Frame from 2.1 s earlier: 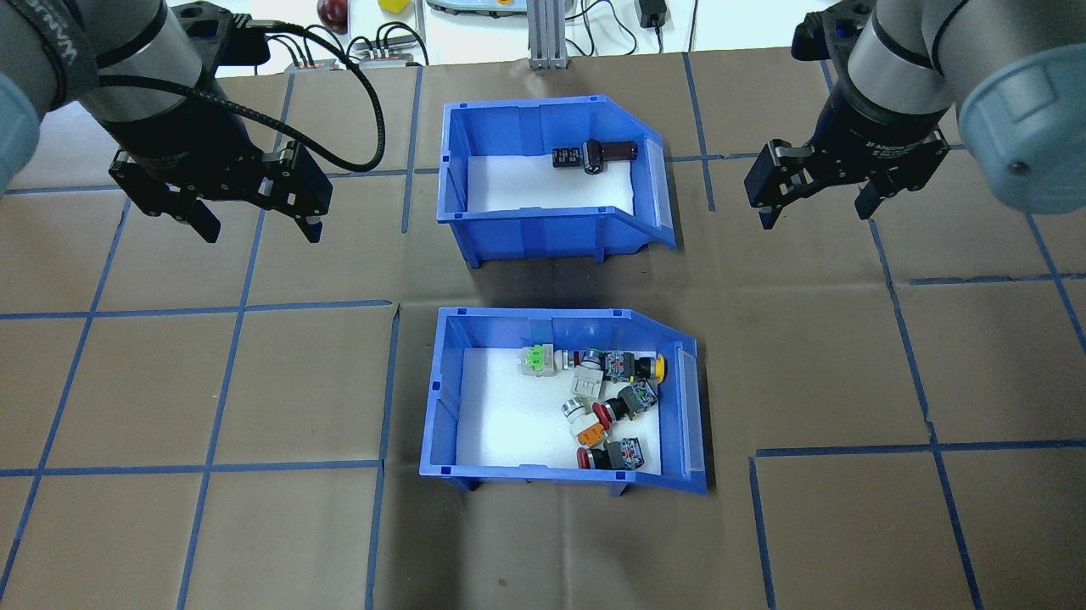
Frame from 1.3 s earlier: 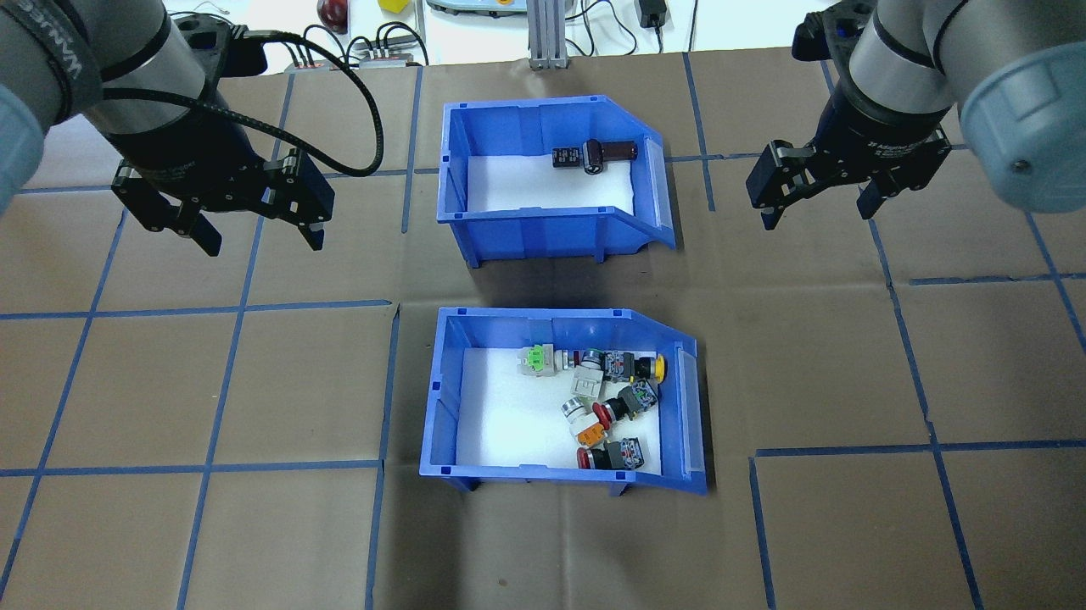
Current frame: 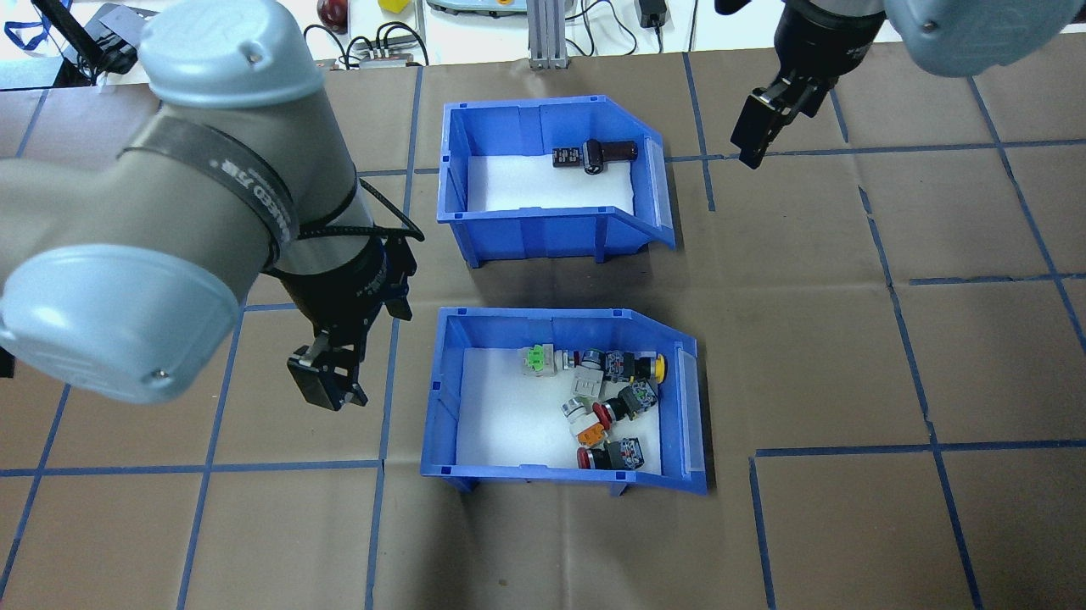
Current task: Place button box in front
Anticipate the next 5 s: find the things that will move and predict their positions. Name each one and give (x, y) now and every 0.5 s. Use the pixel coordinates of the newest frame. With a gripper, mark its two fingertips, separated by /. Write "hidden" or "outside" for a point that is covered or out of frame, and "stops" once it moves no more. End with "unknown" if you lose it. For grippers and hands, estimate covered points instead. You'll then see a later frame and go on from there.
blue bin with many buttons: (562, 398) (562, 398) (562, 398) (562, 398) (562, 399) (562, 401) (559, 387) (512, 343) (471, 266) (480, 188) (519, 156)
blue bin with one dark switch: (553, 180) (553, 180) (553, 180) (553, 180) (553, 180) (553, 180) (556, 162) (628, 115) (739, 82) (830, 97) (862, 157)
robot's left gripper: (357, 398)/(400, 321) (412, 468)/(436, 386) (484, 517)/(496, 432) (513, 524)/(520, 443) (531, 508)/(533, 484) (547, 483)/(547, 482) (544, 465)/(544, 465) (487, 425)/(487, 425) (419, 332)/(419, 332) (452, 240)/(452, 239) (499, 206)/(499, 206)
robot's right gripper: (747, 162)/(799, 115) (665, 163)/(684, 106) (574, 178)/(578, 122) (534, 211)/(532, 159) (536, 233)/(534, 195) (537, 228)/(537, 222) (535, 208)/(535, 205) (608, 159)/(608, 155) (732, 115)/(732, 111) (825, 138)/(824, 134) (869, 214)/(868, 209)

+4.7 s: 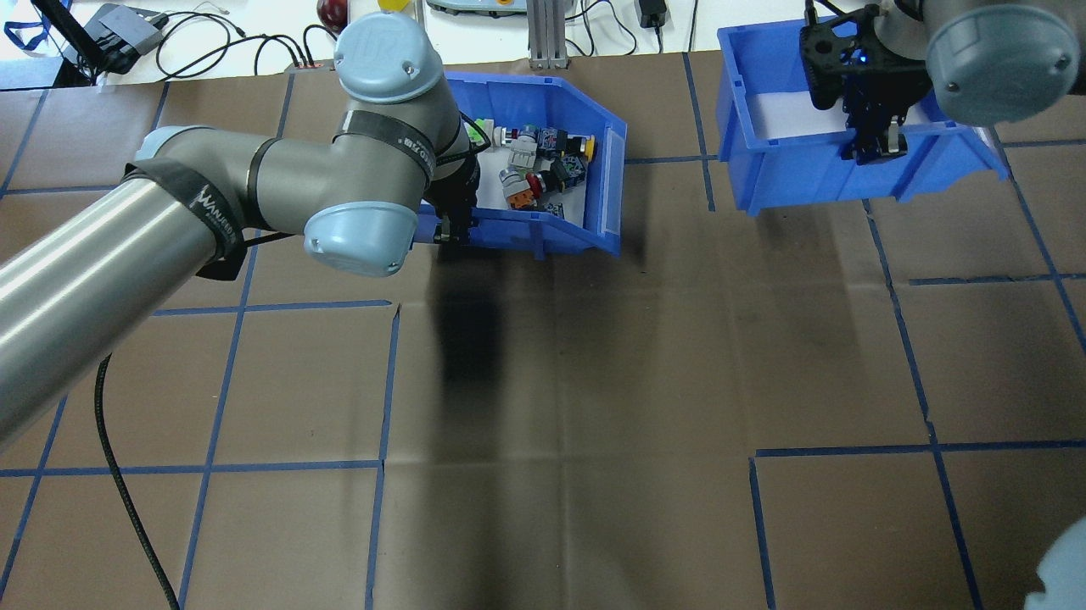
blue bin with many buttons: (494, 164) (531, 152) (553, 159) (558, 169) stops
blue bin with one dark switch: (853, 114) (867, 178) (868, 216) (865, 224) (862, 235) (858, 262) (831, 297) (747, 322) (647, 342) (601, 358) (598, 367)
robot's left gripper: (471, 224)/(471, 223) (513, 203)/(513, 202) (542, 207)/(542, 206) (547, 220)/(548, 211) (535, 234)/(541, 187) (513, 224)/(523, 168) (422, 243)/(463, 186) (305, 299)/(381, 249) (285, 294)/(377, 283) (277, 291)/(364, 307) (241, 285)/(326, 297)
robot's right gripper: (847, 160)/(846, 156) (877, 237)/(875, 232) (877, 274)/(876, 269) (875, 279)/(873, 274) (874, 291)/(873, 286) (872, 316)/(870, 310) (833, 364)/(832, 358) (733, 397)/(732, 390) (624, 419)/(624, 412) (582, 435)/(582, 428) (582, 469)/(579, 395)

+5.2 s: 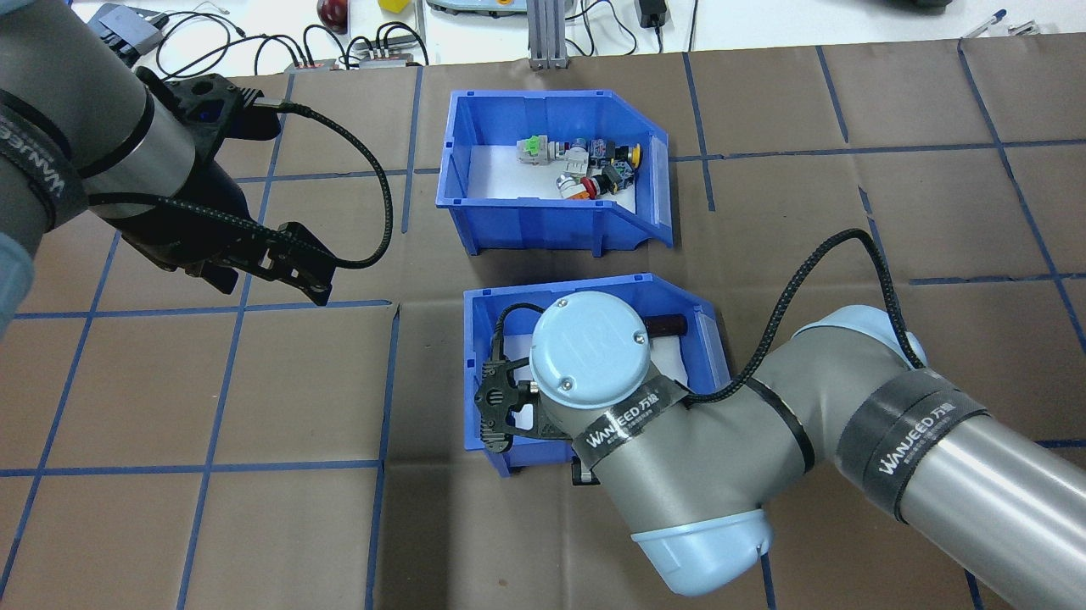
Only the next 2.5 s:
robot's right gripper: (583, 468)/(581, 391) (600, 446)/(605, 367) (674, 378)/(694, 302) (738, 286)/(789, 226) (756, 234)/(837, 210) (761, 214)/(848, 209)

